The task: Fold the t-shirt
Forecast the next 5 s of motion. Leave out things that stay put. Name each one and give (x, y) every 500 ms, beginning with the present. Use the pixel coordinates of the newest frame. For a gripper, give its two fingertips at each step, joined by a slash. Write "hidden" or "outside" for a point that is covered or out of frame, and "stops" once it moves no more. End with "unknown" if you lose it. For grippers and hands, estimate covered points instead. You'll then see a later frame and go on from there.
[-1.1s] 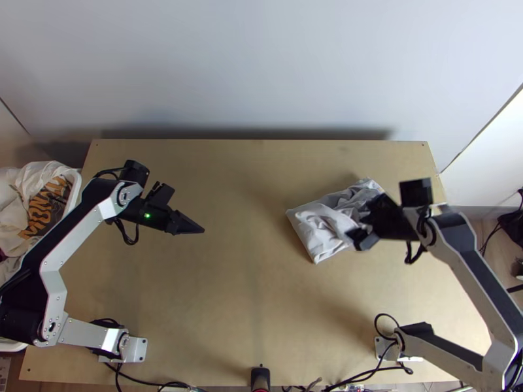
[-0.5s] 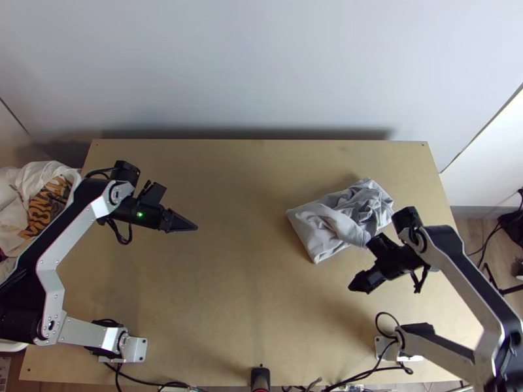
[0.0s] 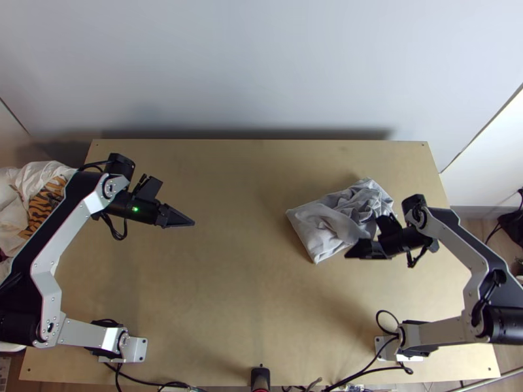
light gray t-shirt: (340, 219) (339, 218) (339, 215) (351, 207) (382, 197) (400, 187) (395, 174) stops
robot's left gripper: (193, 225)/(193, 225) (182, 221)/(182, 221) (180, 220)/(180, 220) (175, 214)/(175, 214) (171, 211)/(171, 211) (171, 219)/(171, 219) (168, 223)/(168, 223) (167, 227)/(167, 227) (161, 226)/(162, 227) (125, 209)/(134, 212) (98, 218)/(119, 225)
robot's right gripper: (344, 254)/(360, 256) (341, 236)/(359, 241) (338, 226)/(345, 227) (359, 216)/(361, 216) (397, 207)/(399, 207) (418, 191)/(420, 191) (406, 176)/(408, 175) (402, 189)/(424, 186) (428, 197)/(457, 197) (405, 203)/(439, 199) (393, 225)/(429, 220)

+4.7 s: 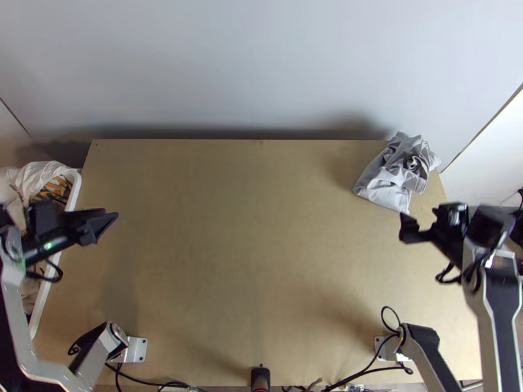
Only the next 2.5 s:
robot's left gripper: (106, 211)/(120, 215) (95, 219)/(120, 227) (120, 222)/(139, 230) (137, 229)/(157, 239) (144, 238)/(169, 255) (164, 253)/(184, 276)
robot's right gripper: (399, 211)/(434, 207) (389, 229)/(425, 220) (388, 230)/(424, 221) (381, 238)/(415, 231) (375, 244)/(409, 236) (377, 244)/(411, 238)

